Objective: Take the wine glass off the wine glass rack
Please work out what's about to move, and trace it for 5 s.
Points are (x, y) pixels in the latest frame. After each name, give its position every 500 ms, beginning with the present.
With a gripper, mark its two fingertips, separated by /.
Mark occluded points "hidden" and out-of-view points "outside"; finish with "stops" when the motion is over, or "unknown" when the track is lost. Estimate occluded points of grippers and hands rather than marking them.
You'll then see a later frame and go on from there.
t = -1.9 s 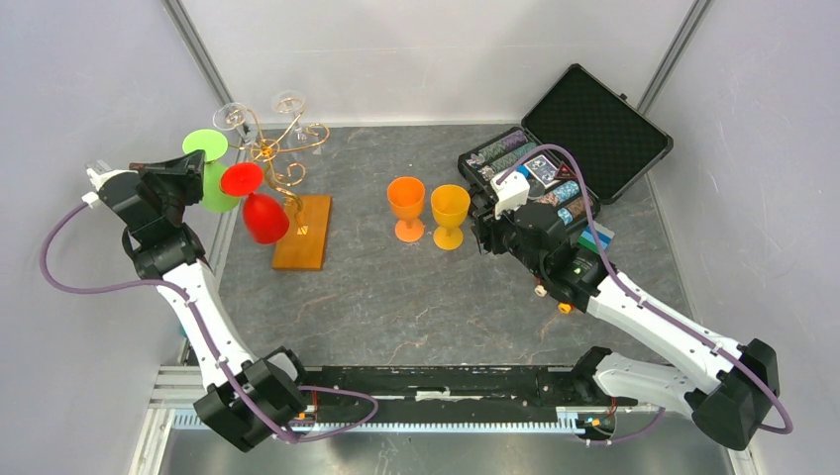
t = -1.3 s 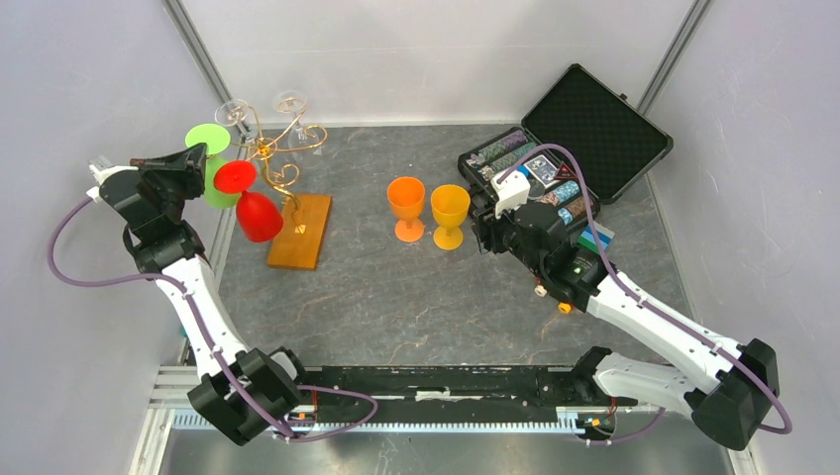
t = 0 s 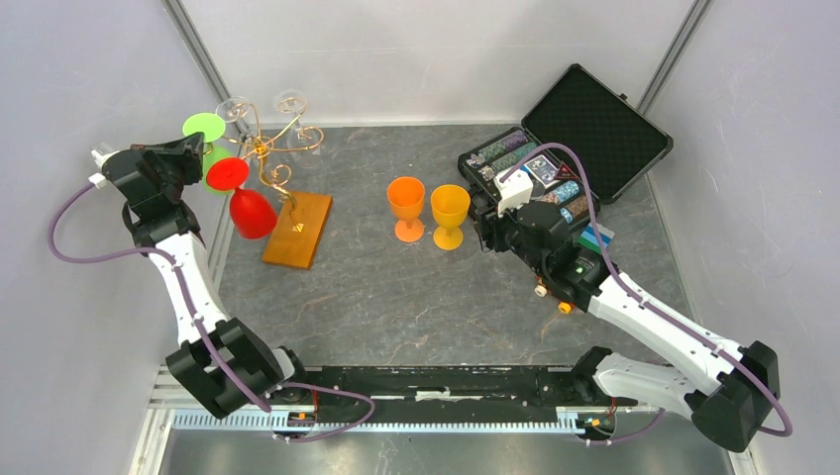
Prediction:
green wine glass: (211, 152) (215, 146) (192, 157) (167, 162) (185, 92) (304, 90) (388, 129) (404, 148) (407, 154) (413, 157) (458, 131)
robot's left gripper: (200, 134)/(200, 134) (205, 128)/(205, 128) (204, 146)/(204, 146) (158, 139)/(158, 139) (167, 75)/(167, 75) (285, 79)/(285, 79) (361, 120)/(361, 120) (342, 140)/(342, 140) (341, 142)/(341, 142) (342, 140)/(341, 140) (375, 156)/(345, 142)
robot's right gripper: (476, 222)/(499, 211) (476, 222)/(499, 211) (475, 223)/(499, 212) (475, 223)/(498, 213) (462, 216)/(488, 203) (441, 208)/(473, 191) (455, 197)/(472, 181) (469, 194)/(472, 166) (449, 187)/(446, 169) (449, 187)/(449, 187) (477, 162)/(477, 162)

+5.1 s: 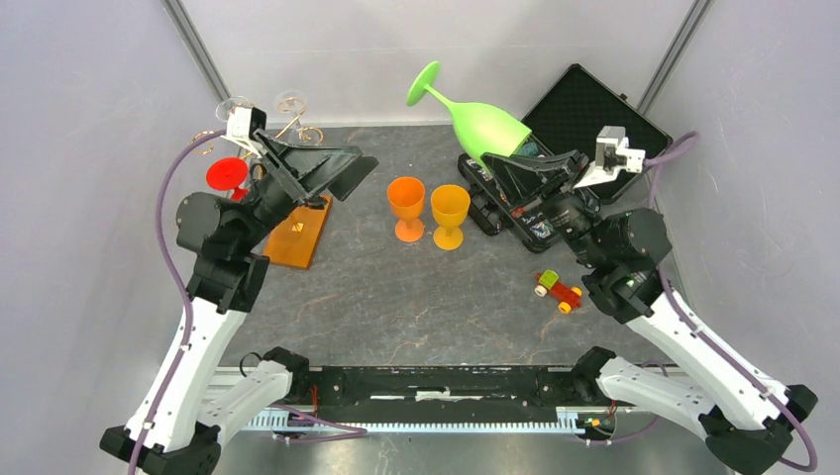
green wine glass: (475, 121) (466, 205) hidden hidden (488, 243) (485, 238) stops
robot's left gripper: (375, 157)/(360, 147) (337, 154)/(360, 157) (325, 163)/(355, 163) (320, 163)/(350, 163) (316, 163)/(347, 163) (314, 165)/(345, 165) (314, 167)/(344, 167) (293, 165)/(328, 162) (269, 157)/(312, 142) (163, 187)/(203, 154) (183, 199)/(197, 167)
robot's right gripper: (487, 151)/(487, 151) (480, 225)/(480, 225) (482, 268)/(482, 268) (503, 259)/(503, 259) (495, 257)/(495, 257) (486, 246)/(486, 246) (485, 242)/(488, 237) (477, 230)/(490, 209) (475, 195)/(501, 174) (471, 208)/(497, 189) (471, 211)/(496, 191)

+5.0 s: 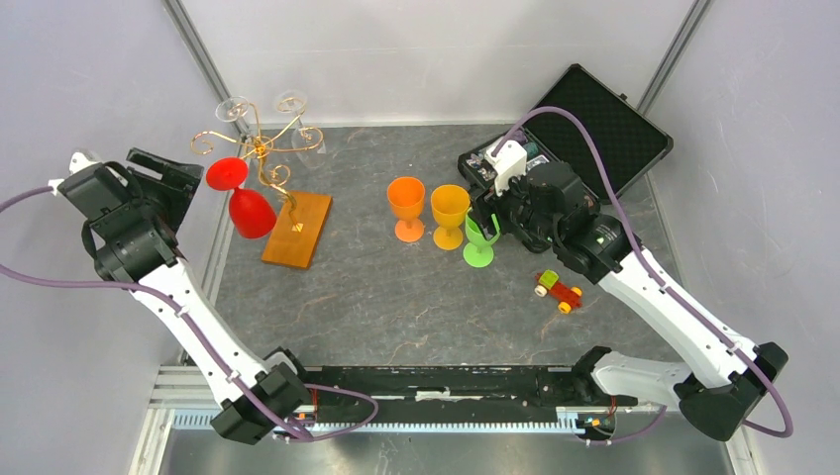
robot's left gripper: (185, 198)/(198, 167) (199, 190)/(204, 169) (205, 193)/(210, 174) (209, 182)/(211, 176) (207, 184)/(210, 174) (203, 183)/(206, 172) (208, 187)/(210, 179) (207, 185)/(209, 180) (207, 183)/(208, 182) (206, 178)/(206, 178) (211, 178)/(211, 175)
robot's right gripper: (471, 211)/(496, 191) (467, 210)/(491, 190) (457, 183)/(482, 167) (461, 183)/(486, 168) stops

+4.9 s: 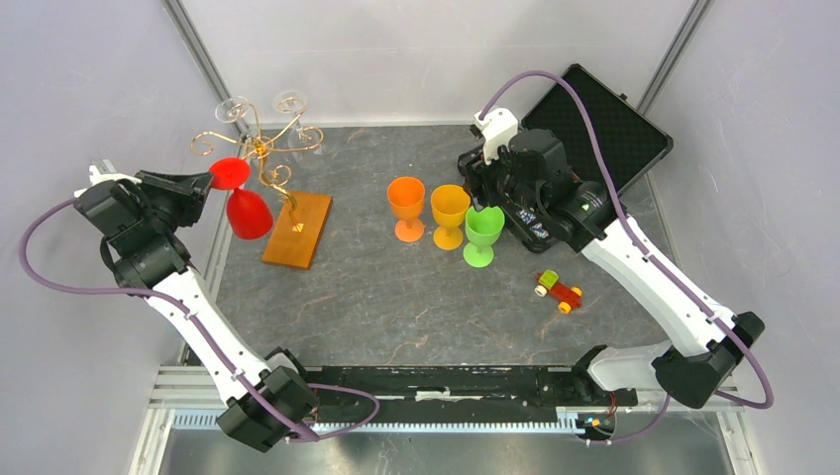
red wine glass: (241, 199) (234, 200) (226, 200) (219, 201) (221, 192) (229, 191) (240, 198) (251, 205) (280, 203) (320, 193) (361, 183)
robot's left gripper: (209, 179)/(210, 175) (214, 176)/(215, 172) (215, 171)/(215, 171) (197, 172)/(197, 172) (193, 170)/(193, 170) (207, 155)/(207, 155) (221, 154)/(221, 154) (226, 174)/(226, 174) (258, 191)/(258, 191) (290, 180)/(290, 180) (331, 161)/(331, 161)
robot's right gripper: (466, 184)/(492, 168) (466, 184)/(491, 169) (466, 183)/(491, 168) (466, 183)/(491, 168) (465, 183)/(490, 168) (465, 184)/(490, 169) (458, 185)/(482, 170) (436, 198)/(459, 183) (420, 212)/(441, 201) (416, 214)/(436, 205) (430, 213)/(441, 208)

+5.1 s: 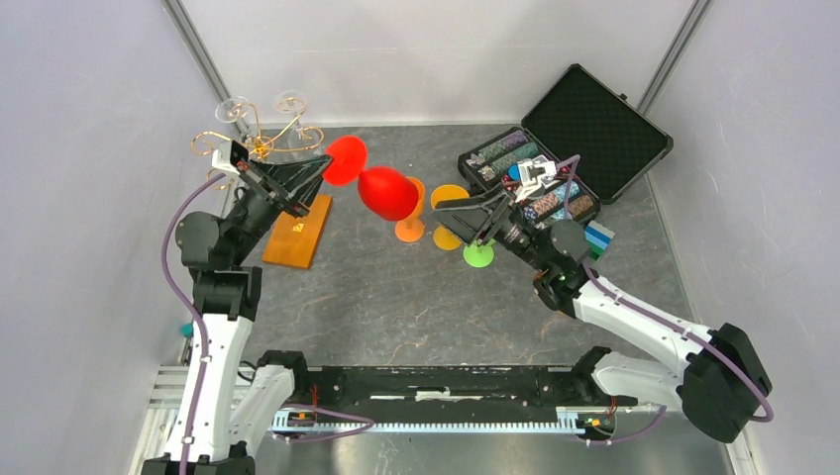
red wine glass: (373, 180) (374, 174) (372, 168) (388, 169) (425, 197) (462, 225) (489, 259) (492, 276) stops
robot's left gripper: (329, 155)/(329, 155) (319, 147)/(319, 147) (304, 152)/(304, 152) (306, 166)/(279, 169) (300, 183)/(316, 197) (302, 188)/(325, 198) (305, 187)/(330, 194) (308, 188)/(332, 192) stops
robot's right gripper: (432, 211)/(437, 203) (421, 206)/(412, 191) (415, 192)/(415, 192) (418, 161)/(418, 161) (466, 164)/(466, 164) (476, 234)/(476, 234) (498, 267)/(498, 267) (495, 291)/(495, 291) (493, 297)/(500, 285) (494, 284)/(494, 284) (484, 283)/(484, 283)

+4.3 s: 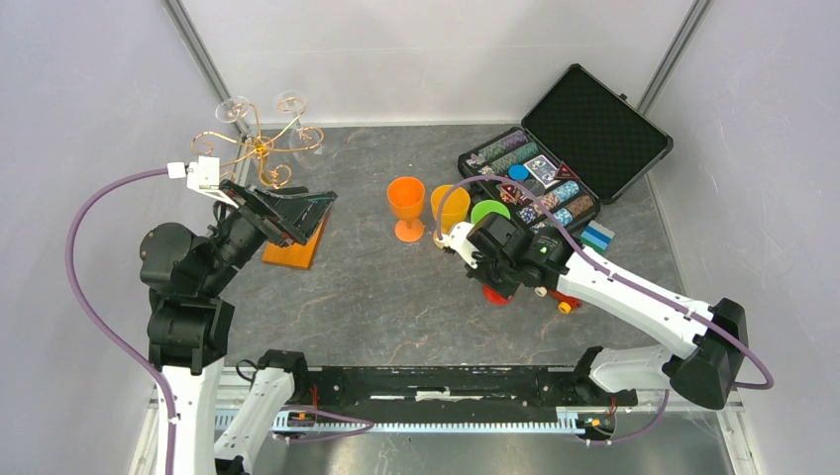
robot's left gripper: (309, 186)/(333, 188) (308, 186)/(332, 188) (307, 181)/(332, 181) (293, 133)/(320, 113) (273, 115)/(291, 96) (263, 104)/(272, 92) (282, 104)/(285, 100) (280, 105)/(283, 100) (276, 102)/(278, 100) (278, 101)/(278, 101) (284, 97)/(284, 97)
robot's right gripper: (495, 285)/(495, 285) (487, 282)/(487, 282) (479, 288)/(489, 271) (470, 236)/(495, 213) stops

